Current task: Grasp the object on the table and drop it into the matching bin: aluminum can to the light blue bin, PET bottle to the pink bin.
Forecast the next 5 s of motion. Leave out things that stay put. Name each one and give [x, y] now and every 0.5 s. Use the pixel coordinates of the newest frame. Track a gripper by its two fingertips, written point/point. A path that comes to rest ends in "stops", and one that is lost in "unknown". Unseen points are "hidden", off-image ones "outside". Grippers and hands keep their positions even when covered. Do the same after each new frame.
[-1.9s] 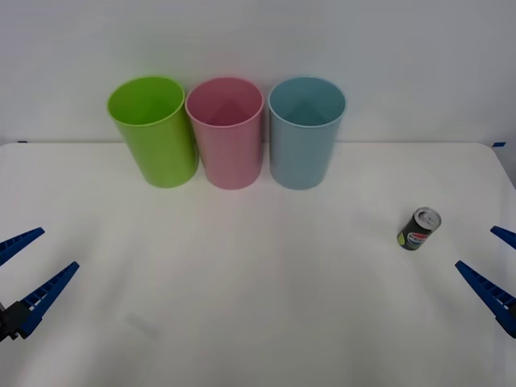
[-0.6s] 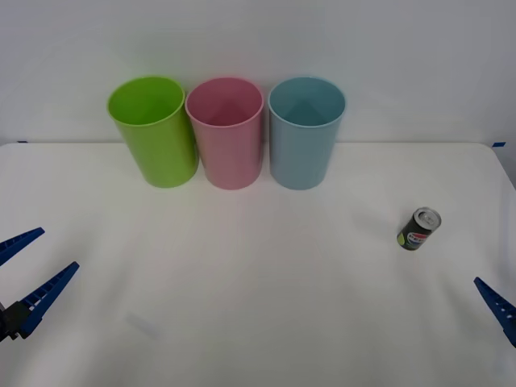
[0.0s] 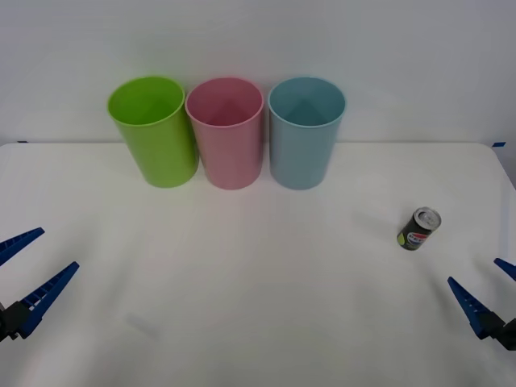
black Pepsi aluminum can: [418, 229] [418, 229] [418, 229] [418, 229] [418, 229] [418, 229] [418, 227] [417, 220] [419, 207] [414, 173] [404, 137]
robot's right gripper: [457, 279]/[500, 261] [431, 262]/[474, 250] [410, 246]/[454, 238] [397, 232]/[441, 226] [389, 221]/[431, 215] [388, 219]/[430, 213] [402, 218]/[418, 215] [406, 213]/[409, 212] [409, 199]/[412, 199] [397, 167]/[400, 166] [393, 126]/[396, 125]

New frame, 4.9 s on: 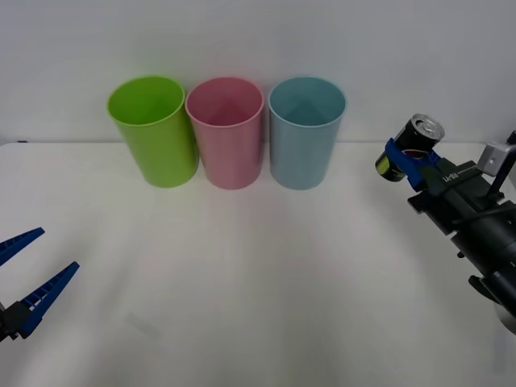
black Pepsi aluminum can: [410, 148] [389, 109] [361, 88] [330, 70] [307, 58] [306, 59] hidden hidden hidden hidden hidden
robot's right gripper: [394, 137]/[397, 136] [379, 97]/[382, 96] [351, 67]/[354, 66] [314, 52]/[317, 51] [295, 48]/[299, 47] [290, 50]/[304, 47] [277, 57]/[321, 45] [293, 73]/[338, 57] [321, 115]/[366, 93] [353, 175]/[396, 147] [379, 230]/[420, 192]

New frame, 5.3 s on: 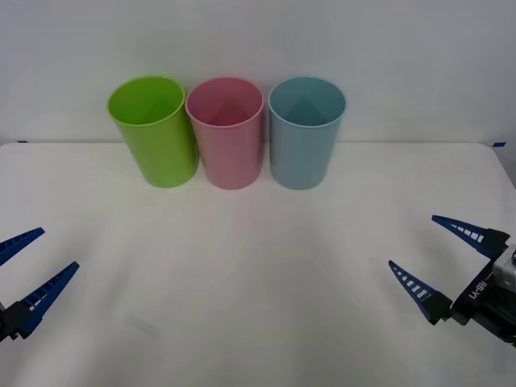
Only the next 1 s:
robot's right gripper: [394, 259]/[434, 218] [417, 286]/[458, 246] [410, 277]/[452, 239]

